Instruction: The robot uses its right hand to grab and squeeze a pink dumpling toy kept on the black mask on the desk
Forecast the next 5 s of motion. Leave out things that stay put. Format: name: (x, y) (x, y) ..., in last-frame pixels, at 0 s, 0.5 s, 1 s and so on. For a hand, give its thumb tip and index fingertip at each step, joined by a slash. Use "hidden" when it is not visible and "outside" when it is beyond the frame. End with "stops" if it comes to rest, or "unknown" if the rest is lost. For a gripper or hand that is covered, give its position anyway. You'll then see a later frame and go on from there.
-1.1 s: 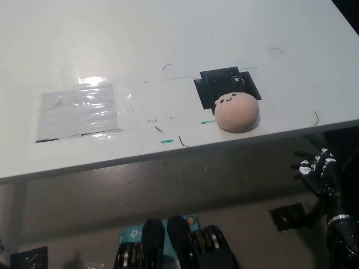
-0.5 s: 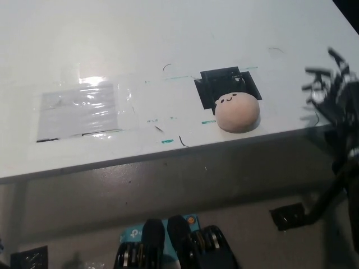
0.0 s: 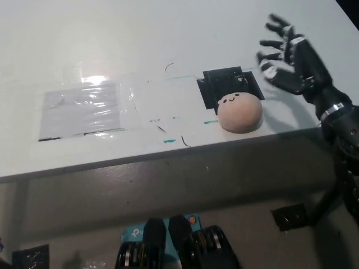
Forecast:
pink dumpling toy: (237, 113) (237, 113) (237, 106) (229, 99) (230, 103) (238, 96) (240, 85) (232, 96) (234, 93) (247, 94) (261, 98)
right hand: (259, 54)/(271, 16) (228, 106)/(235, 55) (222, 118)/(233, 74) (215, 106)/(229, 74) (216, 112)/(231, 84) (224, 106)/(242, 77) (227, 95)/(242, 66) (217, 108)/(232, 75) (219, 106)/(234, 72) (225, 103)/(237, 65) (229, 100)/(238, 59)

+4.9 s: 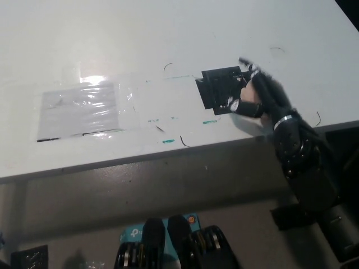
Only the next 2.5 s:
right hand: (230, 100)/(240, 59) (225, 99)/(233, 61) (234, 79)/(239, 32) (285, 103)/(291, 68) (312, 164)/(324, 142) (321, 178)/(337, 162)

